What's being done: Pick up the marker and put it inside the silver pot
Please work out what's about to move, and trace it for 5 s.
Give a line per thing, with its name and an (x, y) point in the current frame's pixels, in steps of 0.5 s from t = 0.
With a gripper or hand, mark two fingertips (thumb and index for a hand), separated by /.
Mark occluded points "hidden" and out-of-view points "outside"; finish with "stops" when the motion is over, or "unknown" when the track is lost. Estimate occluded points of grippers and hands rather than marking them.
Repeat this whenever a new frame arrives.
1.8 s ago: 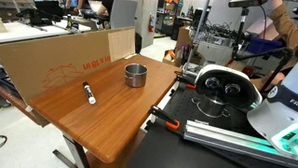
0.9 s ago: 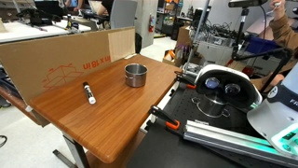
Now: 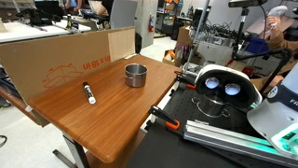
black and white marker: (89, 93) (89, 93) (89, 93) (89, 93) (89, 93) (89, 93) (88, 93) (85, 93) (81, 91) (77, 90) (75, 73)
operator's hand: (275, 18)/(268, 20) (275, 28)/(269, 29) (277, 37)/(270, 38) (280, 43)/(272, 45) (279, 54)/(271, 55) (279, 58)/(271, 59) (279, 60)/(271, 61) (279, 57)/(271, 58) (279, 50)/(271, 52) (279, 44)/(271, 46) (280, 36)/(273, 38)
gripper: outside (96, 22)/(69, 25) (88, 42)/(60, 47) (91, 67)/(64, 75) (92, 76)/(65, 86) (92, 86)/(68, 97) (92, 88)/(68, 100) (88, 92)/(75, 99) (85, 93)/(80, 96) (80, 90)/(75, 93) (75, 73)/(70, 75)

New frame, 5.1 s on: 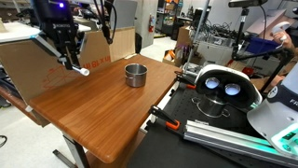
black and white marker: (74, 67) (102, 56) (125, 50) (136, 50) (140, 57) (139, 59) (140, 62) (142, 66) (139, 63) (138, 62) (136, 72)
operator's hand: (281, 34)/(273, 35) (285, 32)/(278, 35) (285, 35)/(277, 37) (284, 40)/(277, 42) (286, 44)/(279, 45) (286, 46)/(279, 48) (286, 50)/(279, 52) (285, 55)/(278, 56) (284, 55)/(277, 57) stops
gripper: (78, 67)/(72, 68) (105, 57)/(100, 58) (129, 52)/(125, 52) (141, 51)/(137, 51) (145, 59)/(141, 58) (144, 61)/(140, 60) (145, 62)/(141, 61) (145, 68)/(141, 67) (142, 65)/(138, 64) (140, 65)/(136, 64) (140, 66)/(134, 65)

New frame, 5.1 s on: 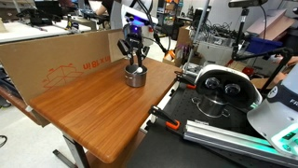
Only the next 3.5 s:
operator's hand: (283, 56)/(276, 57) (284, 55)/(277, 56) (286, 47)/(279, 49) (287, 36)/(280, 39) (286, 33)/(279, 36) (277, 45)/(270, 48) (262, 66)/(257, 67) (255, 77)/(250, 77)
gripper: (141, 66)/(133, 64) (144, 63)/(126, 60) (142, 59)/(122, 55) (139, 48)/(118, 43) (138, 38)/(116, 32) (140, 36)/(118, 29) stops

